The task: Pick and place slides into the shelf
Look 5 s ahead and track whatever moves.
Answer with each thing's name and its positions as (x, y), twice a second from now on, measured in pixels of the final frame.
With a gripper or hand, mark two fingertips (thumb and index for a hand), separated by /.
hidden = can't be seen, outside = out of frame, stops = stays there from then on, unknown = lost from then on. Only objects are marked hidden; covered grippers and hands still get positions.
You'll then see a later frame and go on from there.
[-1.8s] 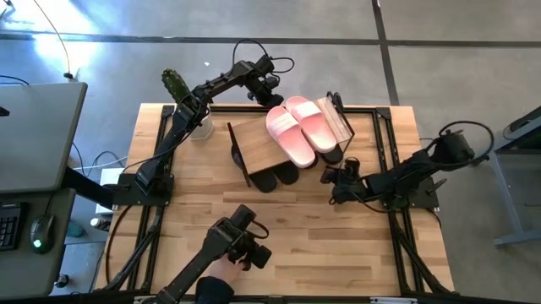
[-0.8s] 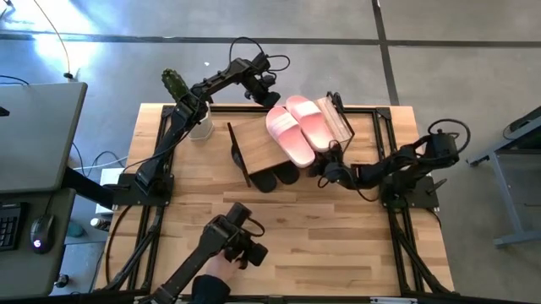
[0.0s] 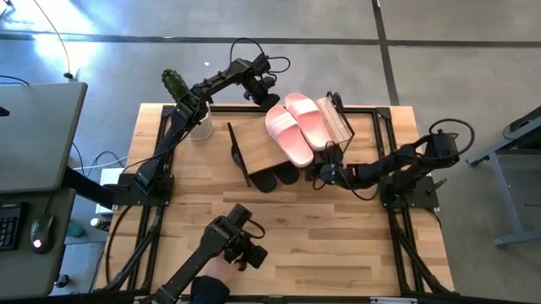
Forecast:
human hand: (240, 264)/(232, 249) (240, 264)/(232, 249) (240, 264)/(232, 249) (240, 264)/(232, 249) (240, 264)/(232, 249) (240, 264)/(232, 249) (240, 264)/(232, 249) (239, 264)/(232, 249) (237, 262)/(228, 247) (234, 259)/(224, 246) (224, 266)/(211, 252)
robot's left gripper: (270, 111)/(271, 111) (270, 111)/(271, 111) (270, 111)/(271, 111) (270, 111)/(270, 111) (270, 111)/(270, 111) (270, 111)/(270, 111) (270, 111)/(270, 111) (270, 111)/(270, 111) (270, 111)/(270, 111) (268, 101)/(268, 101) (264, 83)/(264, 83)
robot's right gripper: (308, 165)/(308, 165) (310, 170)/(310, 170) (314, 165)/(314, 165) (318, 164)/(318, 164) (323, 166)/(323, 166) (323, 166)/(323, 166) (323, 165)/(323, 165) (313, 164)/(313, 164) (303, 169)/(303, 169) (310, 186)/(310, 186) (303, 189)/(303, 189)

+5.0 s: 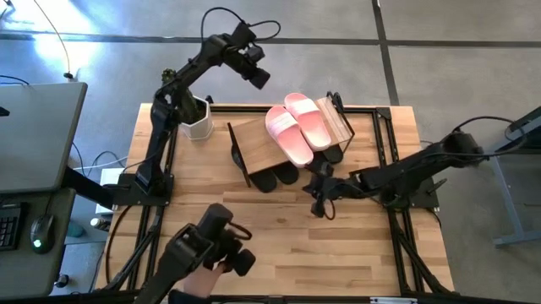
robot's left gripper: (264, 83)/(264, 83) (252, 91)/(252, 91) (225, 102)/(226, 103) (225, 155)/(226, 155) (227, 170)/(227, 170) (224, 167)/(224, 167) (227, 167)/(227, 168) (232, 160)/(232, 160) (235, 160)/(235, 160) (239, 156)/(239, 156) (239, 154)/(239, 154)
robot's right gripper: (303, 189)/(303, 189) (292, 192)/(292, 192) (303, 197)/(303, 197) (325, 197)/(325, 197) (328, 197)/(328, 197) (329, 197)/(329, 197) (329, 195)/(329, 195) stops

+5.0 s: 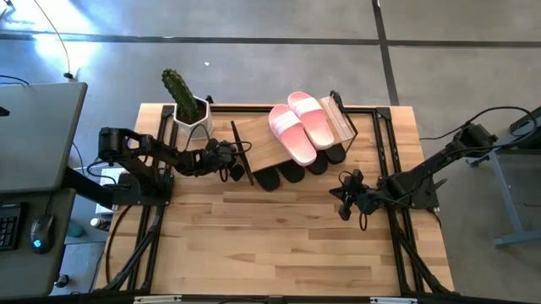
robot's right gripper: (329, 192)/(329, 192) (334, 182)/(334, 182) (333, 176)/(333, 176) (330, 173)/(330, 173) (329, 173)/(329, 173) (322, 178)/(322, 178) (323, 177)/(323, 177) (321, 173)/(321, 173) stops

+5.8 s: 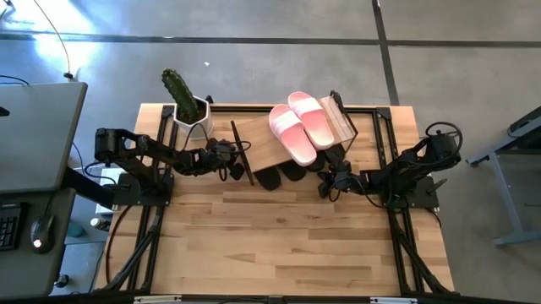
robot's right gripper: (317, 174)/(317, 174) (317, 176)/(317, 176) (315, 194)/(315, 194) (325, 189)/(325, 189) (329, 137)/(331, 127) (314, 118)/(315, 110) (311, 112)/(313, 104) (310, 112)/(311, 108) (311, 108)/(311, 108) (315, 114)/(315, 114) (316, 117)/(316, 117)

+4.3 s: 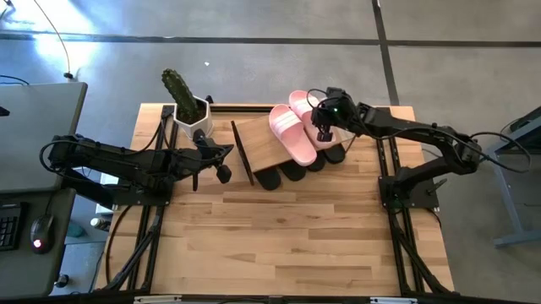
robot's left gripper: (235, 146)/(235, 146) (235, 146)/(235, 146) (235, 146)/(235, 146) (235, 146)/(235, 146) (235, 148)/(235, 148) (244, 150)/(244, 150) (225, 133)/(225, 133) (210, 123)/(210, 123) (186, 127)/(186, 127) (171, 133)/(171, 133) (187, 138)/(187, 138)
robot's right gripper: (314, 110)/(314, 110) (315, 115)/(315, 115) (316, 118)/(316, 118) (314, 122)/(314, 120) (315, 122)/(317, 115) (325, 135)/(326, 129) (361, 118)/(361, 117) (412, 121)/(412, 121) (424, 127)/(424, 127) (411, 127)/(411, 127) (384, 132)/(384, 132)

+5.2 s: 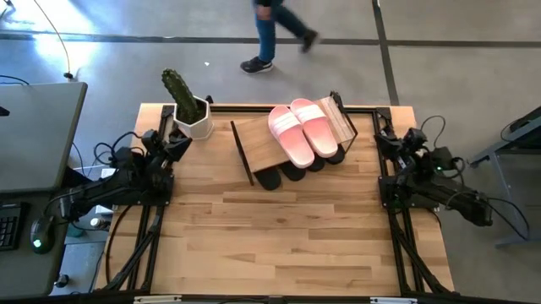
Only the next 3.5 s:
human hand: outside outside outside outside outside (27, 270)/(31, 256) (59, 233)/(55, 224) (57, 234)/(55, 225)
robot's left gripper: (193, 140)/(193, 140) (203, 145)/(203, 145) (212, 153)/(212, 153) stops
robot's right gripper: (375, 135)/(375, 135) (358, 145)/(358, 145) (342, 156)/(342, 156) (343, 148)/(343, 148) stops

